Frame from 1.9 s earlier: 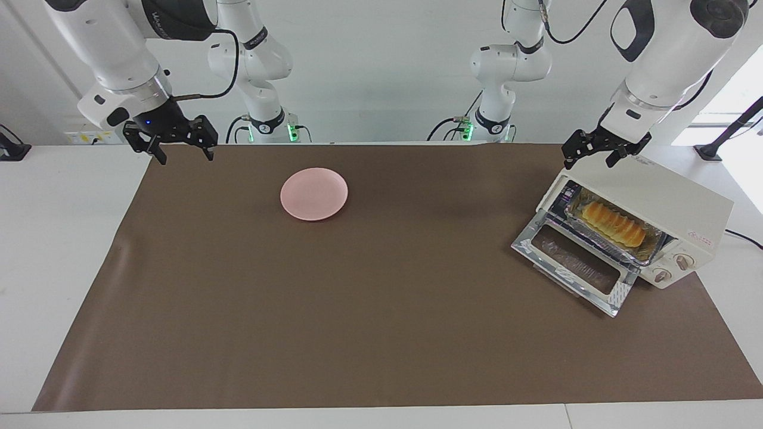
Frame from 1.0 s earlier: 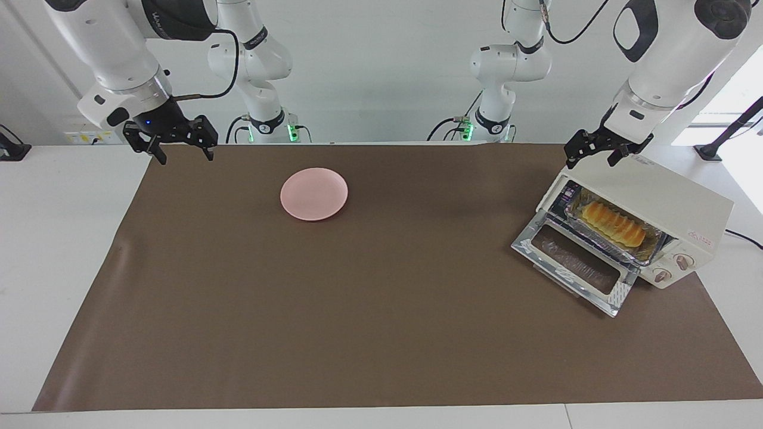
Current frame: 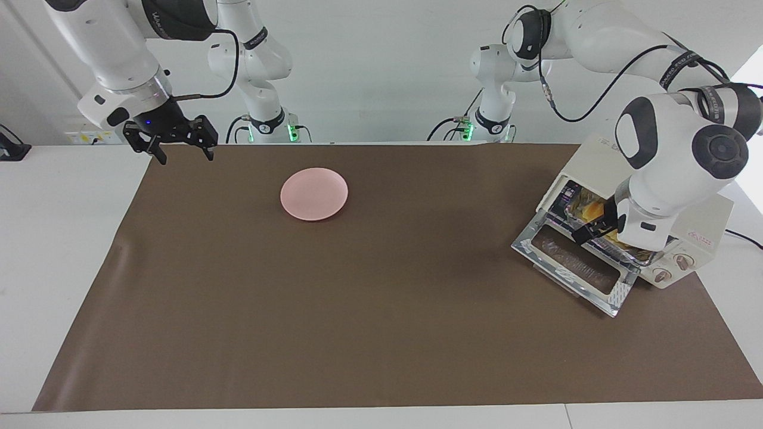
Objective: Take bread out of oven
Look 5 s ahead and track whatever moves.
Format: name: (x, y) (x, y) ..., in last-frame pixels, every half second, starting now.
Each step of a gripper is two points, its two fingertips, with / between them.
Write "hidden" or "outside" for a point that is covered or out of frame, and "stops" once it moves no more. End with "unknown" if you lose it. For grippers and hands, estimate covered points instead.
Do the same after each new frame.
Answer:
ridged yellow bread loaf: (613, 223) (613, 223) (613, 223) (613, 223) (610, 229) (577, 259) (468, 254) (431, 249) stops
aluminium foil tray: (612, 228) (612, 228) (612, 228) (611, 228) (608, 233) (575, 258) (467, 251) (429, 247) stops
robot's left gripper: (581, 240)/(615, 223) (591, 251)/(620, 229) (583, 249)/(610, 227) (582, 249)/(603, 231) (587, 242)/(587, 241) (541, 260)/(542, 260) (435, 247)/(436, 247) (404, 242)/(405, 242) (401, 243)/(412, 243) (453, 236)/(490, 229) (559, 212)/(593, 198)
robot's right gripper: (165, 160)/(209, 157) (165, 160)/(209, 157) (165, 160)/(209, 157) (165, 160)/(209, 157) (164, 160)/(208, 157) (162, 159)/(206, 156) (162, 159)/(205, 156) (160, 159)/(203, 156) (161, 160)/(204, 157) (178, 166)/(221, 164) (266, 193)/(306, 194)

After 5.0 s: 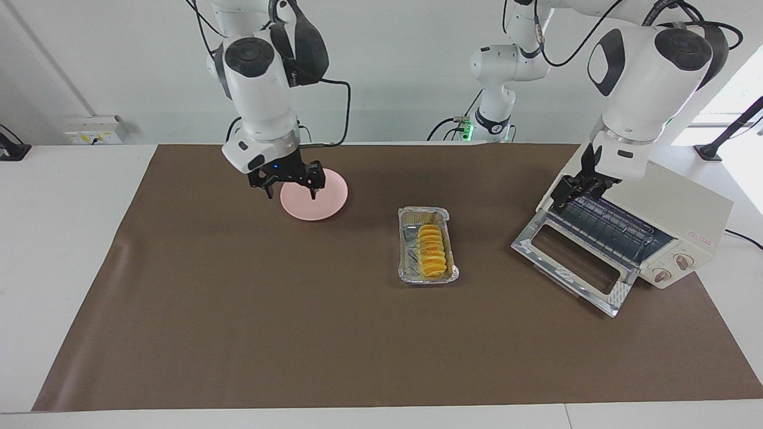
ridged yellow bread loaf: (432, 250) (432, 250) (432, 250) (432, 250) (431, 250) (423, 252) (408, 253) (346, 266) (305, 279) (308, 287) (308, 290)
aluminium foil tray: (427, 247) (427, 247) (427, 247) (427, 247) (427, 247) (418, 248) (404, 251) (339, 263) (296, 274) (298, 281) (296, 284)
robot's left gripper: (561, 210)/(595, 197) (584, 191)/(620, 182) (559, 170)/(594, 164) (563, 170)/(601, 167) stops
robot's right gripper: (272, 195)/(311, 196) (342, 223)/(378, 228) (370, 240)/(403, 245) (383, 245)/(415, 250) (384, 250)/(404, 253) (396, 251)/(397, 251) (377, 248)/(378, 248) (304, 263)/(305, 263) (272, 276)/(272, 276) (275, 285)/(276, 285) (268, 286)/(283, 287)

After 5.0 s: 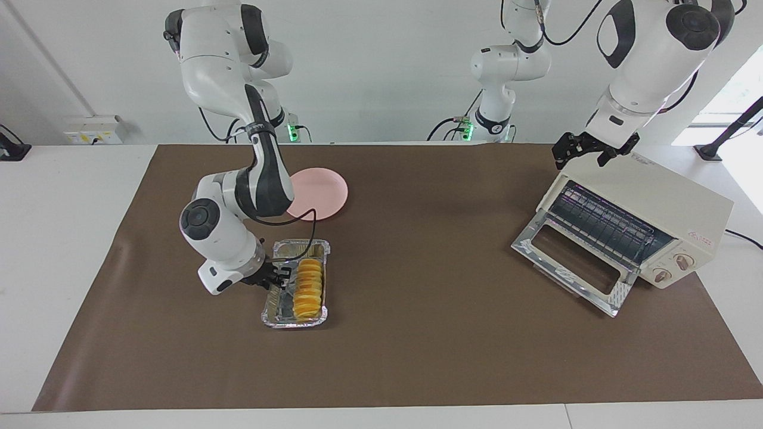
ridged yellow bread loaf: (308, 290) (308, 290) (308, 290) (308, 290) (308, 290) (305, 290) (300, 287) (296, 274) (290, 242) (306, 214) (316, 204)
robot's right gripper: (269, 286)/(282, 287) (253, 274)/(288, 275) (275, 269)/(311, 272) (276, 274)/(310, 277) (282, 280)/(316, 282) (294, 283)/(308, 284) (295, 282)/(298, 282) (292, 272)/(295, 272) (284, 230)/(288, 231) (310, 195)/(313, 195) (311, 200)/(314, 200)

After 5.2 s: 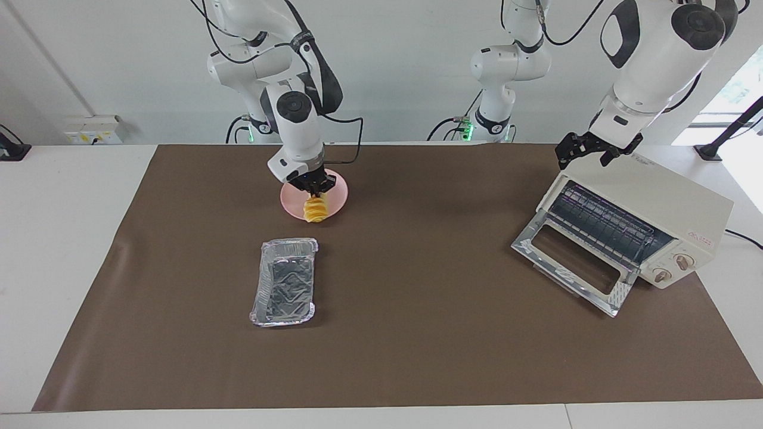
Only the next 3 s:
robot's right gripper: (314, 196)/(317, 197) (312, 195)/(316, 196) (302, 189)/(330, 192) (256, 192)/(293, 193) (201, 166)/(241, 163) (168, 140)/(213, 139) (171, 146)/(214, 145)

